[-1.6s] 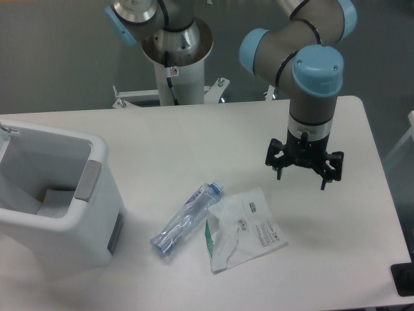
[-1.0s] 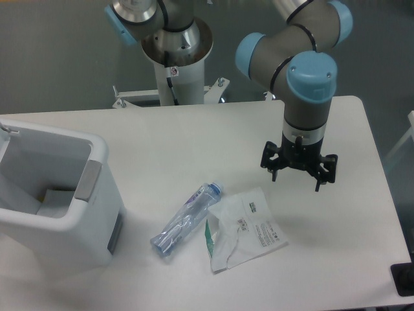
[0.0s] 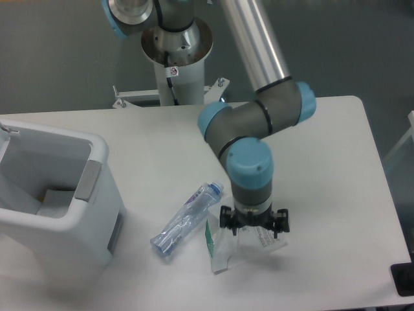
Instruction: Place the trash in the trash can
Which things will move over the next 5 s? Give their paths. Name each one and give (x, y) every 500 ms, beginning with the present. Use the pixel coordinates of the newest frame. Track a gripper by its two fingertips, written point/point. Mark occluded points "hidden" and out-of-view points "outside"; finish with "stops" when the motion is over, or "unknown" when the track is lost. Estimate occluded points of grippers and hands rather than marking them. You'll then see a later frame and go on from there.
white plastic wrapper: (245, 229) (245, 229) (245, 229) (247, 227) (252, 224) (246, 226) (218, 229) (165, 203) (53, 139) (14, 151) (22, 165)
gripper: (275, 235)/(238, 233) (253, 250)/(216, 253) (239, 247)/(204, 251) (237, 247)/(217, 249) (235, 245)/(235, 245) (244, 245)/(244, 245) (225, 245)/(225, 245) (159, 194)/(159, 194) (36, 115)/(36, 115) outside (18, 148)/outside

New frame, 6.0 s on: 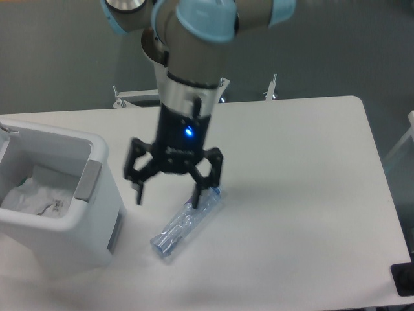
clear plastic bottle: (186, 220) (186, 220) (186, 220) (186, 220) (186, 220) (186, 220) (183, 219) (177, 217) (174, 226) (171, 236) (136, 224)
gripper: (193, 204)/(141, 199) (230, 227)/(186, 231) (224, 233)/(183, 233) (197, 244)/(160, 234) (182, 248)/(149, 233) (188, 253)/(156, 237) (180, 255)/(151, 238) (173, 249)/(155, 240) (177, 256)/(158, 247) (187, 265)/(159, 253) (151, 260)/(116, 239)

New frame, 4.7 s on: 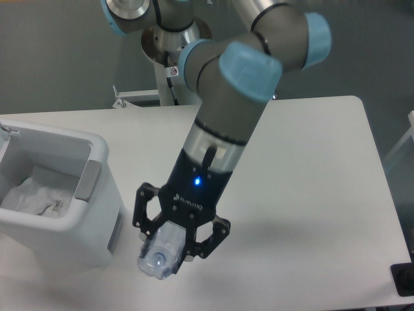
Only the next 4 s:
clear plastic bottle: (170, 240) (109, 211) (71, 195) (38, 182) (35, 186) (35, 181) stops
gripper: (174, 268)/(142, 253) (116, 240)/(82, 215) (15, 222)/outside outside outside (3, 198)/outside (125, 197)/(78, 159) (267, 213)/(220, 199) (322, 211)/(280, 198)

